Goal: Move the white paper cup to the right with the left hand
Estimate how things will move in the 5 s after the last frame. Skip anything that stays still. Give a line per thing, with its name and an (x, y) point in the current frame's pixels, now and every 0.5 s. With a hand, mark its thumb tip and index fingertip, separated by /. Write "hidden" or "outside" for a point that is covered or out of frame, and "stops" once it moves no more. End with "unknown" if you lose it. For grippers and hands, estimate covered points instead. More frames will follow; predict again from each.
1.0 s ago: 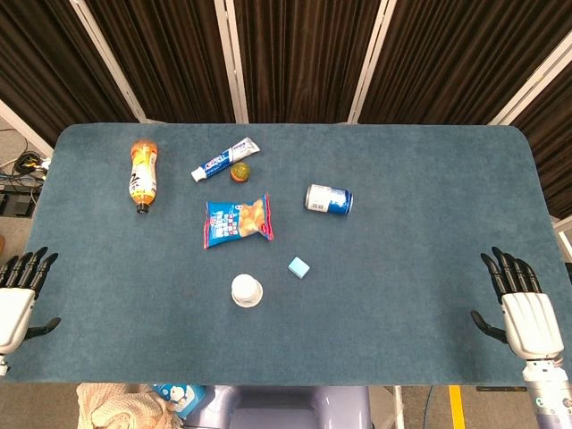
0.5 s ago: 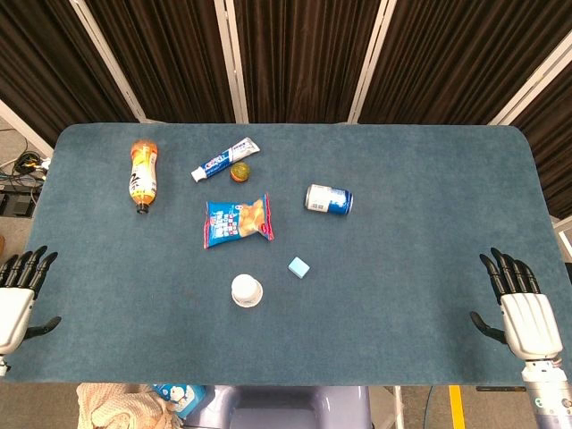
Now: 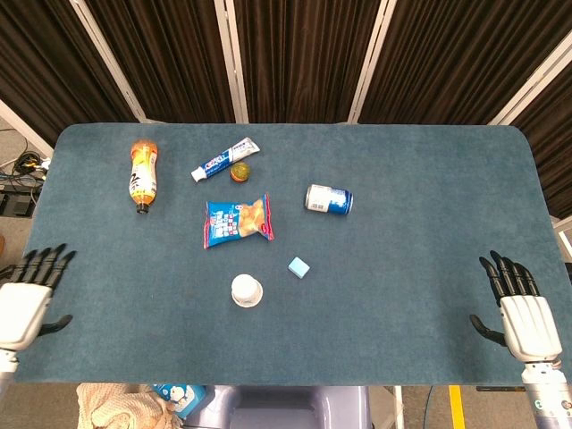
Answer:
white paper cup: (247, 290) (247, 290) (247, 290) (247, 290) (247, 290) (250, 285) (267, 270) (285, 266) (296, 264) stops
left robot hand: (71, 316)/(75, 251) (159, 294)/(189, 238) (202, 300)/(239, 254) (226, 306)/(265, 265) (232, 307)/(267, 271) (243, 299)/(265, 273) (259, 281)/(283, 256) (278, 278)/(304, 252) (292, 277)/(317, 251) (295, 281)/(323, 252) (277, 283)/(312, 241)

